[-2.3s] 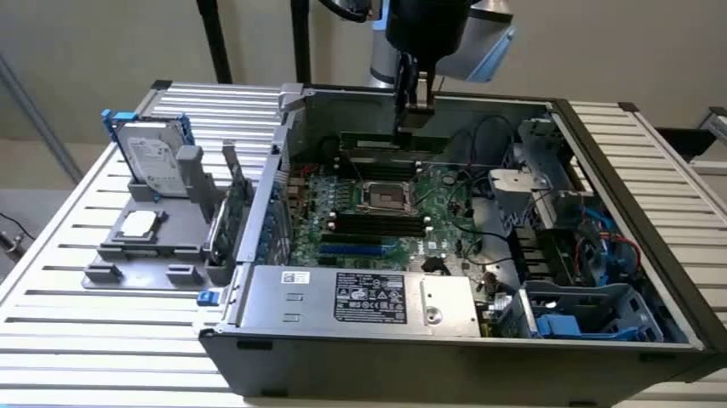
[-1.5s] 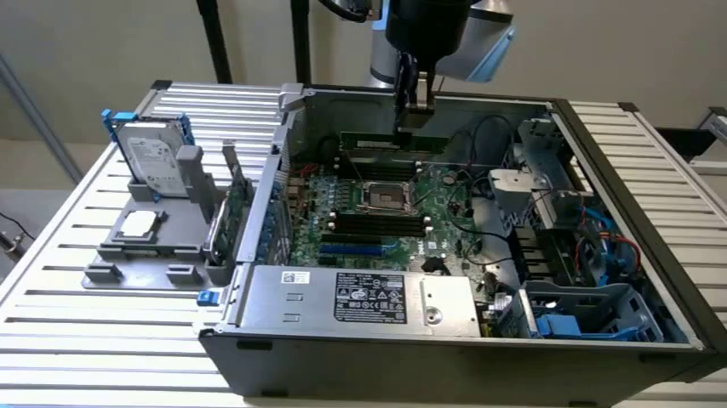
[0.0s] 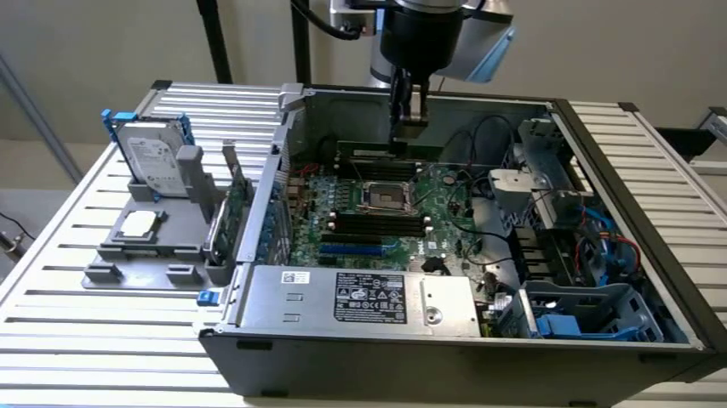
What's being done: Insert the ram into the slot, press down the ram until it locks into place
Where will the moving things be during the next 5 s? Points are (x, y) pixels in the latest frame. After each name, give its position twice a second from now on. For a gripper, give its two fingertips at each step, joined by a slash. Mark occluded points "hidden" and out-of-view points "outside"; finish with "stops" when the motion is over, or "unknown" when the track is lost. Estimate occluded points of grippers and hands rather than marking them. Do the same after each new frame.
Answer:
green RAM stick: (390, 151) (388, 158) (387, 165) (386, 170) (386, 175) (386, 180) (386, 185) (386, 188) (386, 191) (385, 195) (385, 198)
gripper: (400, 140)/(400, 141) (399, 146)/(399, 148) (398, 152)/(398, 154) (397, 158)/(397, 159) (395, 163)/(396, 164) (394, 167)/(394, 169) (393, 172)/(393, 174) (392, 177)/(392, 178) (392, 180)/(392, 182) stops

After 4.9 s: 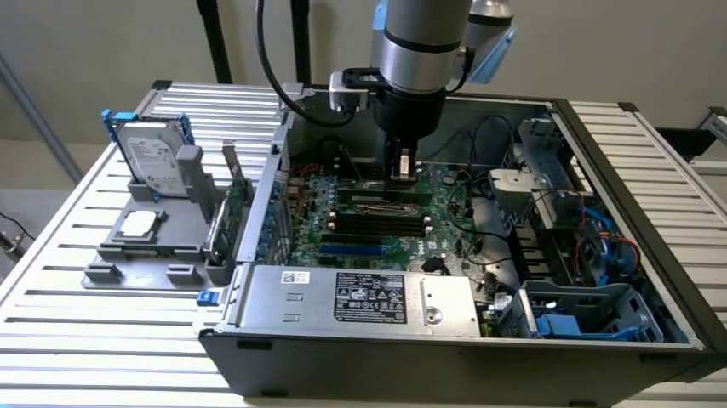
green RAM stick: (385, 197) (384, 202) (383, 206) (382, 209) (382, 211) (382, 212) stops
gripper: (391, 184)/(391, 186) (391, 188)/(391, 189) (391, 191)/(391, 192) (389, 193)/(389, 195) (388, 196)/(388, 197) (387, 198)/(387, 199) stops

